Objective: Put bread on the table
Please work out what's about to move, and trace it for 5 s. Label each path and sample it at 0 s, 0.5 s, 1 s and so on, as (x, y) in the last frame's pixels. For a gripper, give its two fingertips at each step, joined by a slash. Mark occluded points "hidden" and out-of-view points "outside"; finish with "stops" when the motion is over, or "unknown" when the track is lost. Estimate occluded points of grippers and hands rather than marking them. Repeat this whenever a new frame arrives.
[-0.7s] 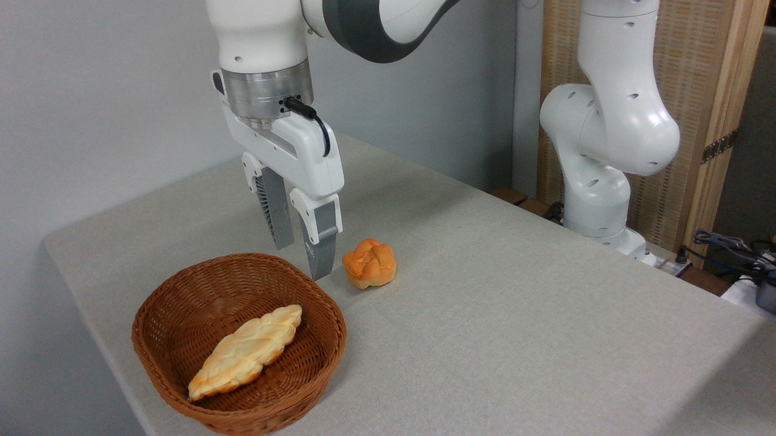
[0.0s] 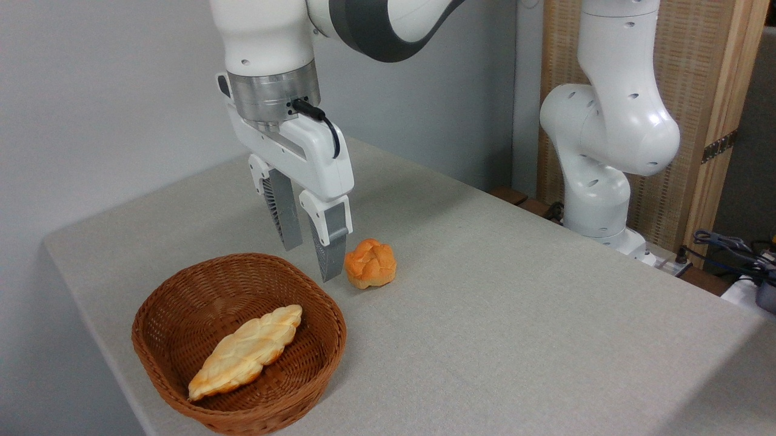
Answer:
long braided bread: (246, 352) (246, 352) (246, 352) (246, 352) (246, 352) (242, 351) (231, 342) (233, 342) (236, 339) (265, 317) (318, 287)
robot gripper: (292, 248)/(329, 280) (293, 249)/(331, 280) (294, 249)/(333, 280) (273, 275)/(321, 299) (253, 314)/(305, 334) (240, 336)/(289, 356) (231, 337)/(279, 359) (236, 339)/(268, 354) (237, 336)/(257, 345) (266, 311)/(286, 321) (319, 277)/(341, 288)

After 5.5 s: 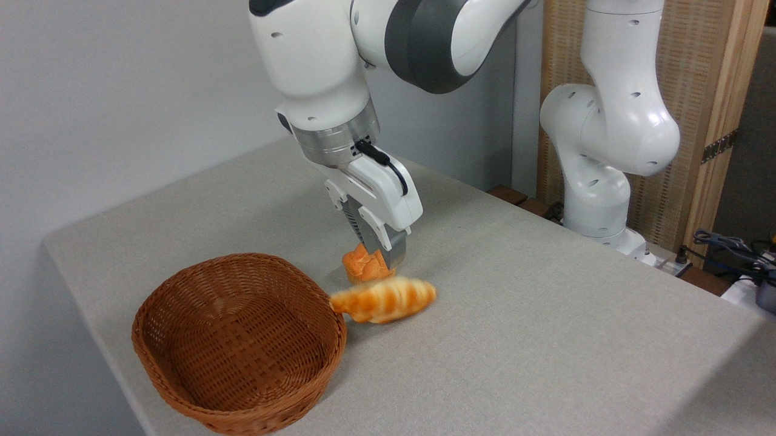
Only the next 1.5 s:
long braided bread: (384, 299) (394, 316) stops
robot gripper: (383, 264)/(393, 269) (367, 262)/(385, 275) (323, 257)/(356, 286) (303, 258)/(343, 296)

